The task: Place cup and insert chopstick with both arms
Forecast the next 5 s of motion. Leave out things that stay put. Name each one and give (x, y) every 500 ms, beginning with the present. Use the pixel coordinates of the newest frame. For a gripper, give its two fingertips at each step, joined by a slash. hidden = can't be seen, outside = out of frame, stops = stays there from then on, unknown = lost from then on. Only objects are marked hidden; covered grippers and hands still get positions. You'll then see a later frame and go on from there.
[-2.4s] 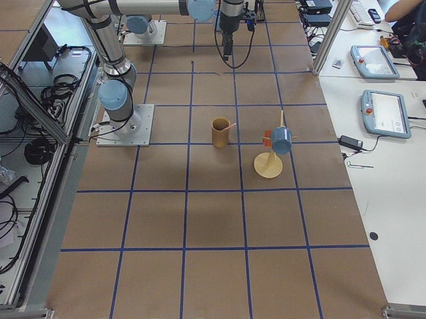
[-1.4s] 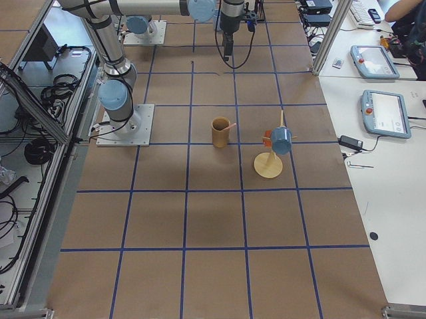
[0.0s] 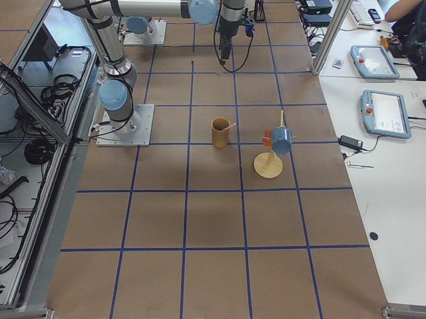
light blue cup: hidden hidden hidden hidden hidden (218, 21) (218, 21) (218, 21) (220, 24) (223, 30) hidden
left gripper: outside outside outside outside outside (215, 11)/(215, 9) (216, 12)/(216, 9) (217, 13)/(217, 10) (218, 18)/(218, 14) (221, 24)/(221, 22) (216, 35)/(216, 32)
right gripper: (223, 58)/(223, 64) (223, 58)/(223, 64) (223, 64)/(226, 72) (222, 74)/(229, 82) (221, 88)/(234, 96) (220, 101)/(238, 110) (219, 112)/(239, 120) (218, 119)/(238, 127) (218, 123)/(235, 131) (219, 125)/(232, 132) (221, 125)/(228, 130)

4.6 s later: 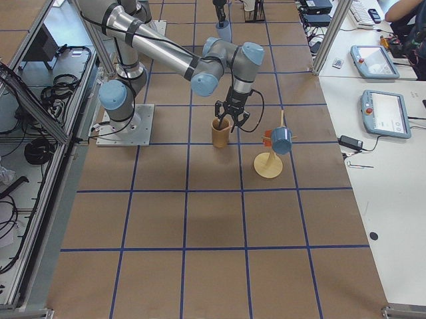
pink chopstick: (225, 130) (223, 130) (221, 131) (220, 131) (218, 131) (218, 131) (218, 131) (218, 131) (218, 131) (217, 129) (216, 126)
left gripper: (222, 26)/(222, 23) (215, 37)/(215, 34) (210, 46)/(210, 43) (210, 48)/(210, 45) (210, 51)/(210, 47) (216, 41)/(216, 36) (223, 30)/(222, 25) (226, 10)/(225, 6) outside outside outside
right gripper: (220, 125)/(232, 132) (221, 125)/(227, 129) (221, 125)/(224, 127) (218, 123)/(227, 127) (214, 122)/(229, 127) (210, 122)/(226, 129) (206, 122)/(223, 130) (205, 123)/(222, 131) (205, 127)/(219, 134) (208, 125)/(218, 131) (211, 124)/(217, 127)

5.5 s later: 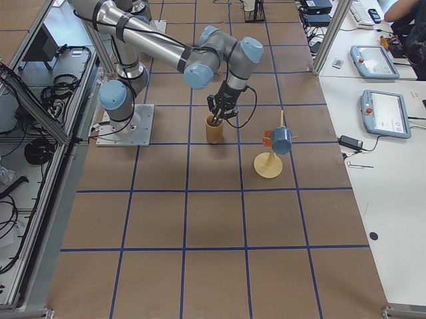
pink chopstick: (215, 124) (218, 105) (222, 85) (227, 65) (227, 51) (226, 39) (218, 41) (213, 46) (211, 50) (211, 54) (214, 54)
right gripper: (214, 122)/(216, 124) (215, 107)/(217, 109) (216, 85)/(219, 87) (219, 58)/(221, 60) (220, 40)/(222, 41) (221, 24)/(223, 24) (216, 27)/(218, 26) (213, 31)/(215, 30) (212, 34)/(214, 32) (211, 36)/(213, 34) (215, 37)/(217, 32)

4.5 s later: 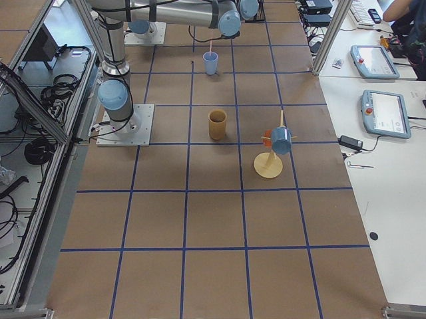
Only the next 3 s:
right gripper: (211, 36)/(213, 34) (214, 37)/(217, 32) (218, 38)/(221, 31) (223, 43)/(225, 40) (229, 50)/(231, 54) (233, 55)/(235, 61) (238, 58)/(238, 65)

